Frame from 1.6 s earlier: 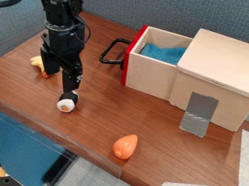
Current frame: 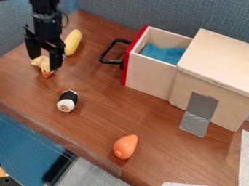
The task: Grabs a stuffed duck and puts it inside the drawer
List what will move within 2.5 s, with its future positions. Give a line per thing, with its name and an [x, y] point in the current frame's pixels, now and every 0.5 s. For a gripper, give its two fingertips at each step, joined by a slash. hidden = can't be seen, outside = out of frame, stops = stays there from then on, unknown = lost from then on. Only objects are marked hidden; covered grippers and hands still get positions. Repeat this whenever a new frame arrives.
yellow stuffed duck: [44, 66] [47, 65] [51, 67] [95, 48] [128, 46] [160, 43]
black robot gripper: [35, 58]/[54, 70] [42, 65]/[57, 74] [46, 70]/[56, 75] [89, 47]/[99, 54] [122, 44]/[132, 52] [154, 41]/[165, 50]

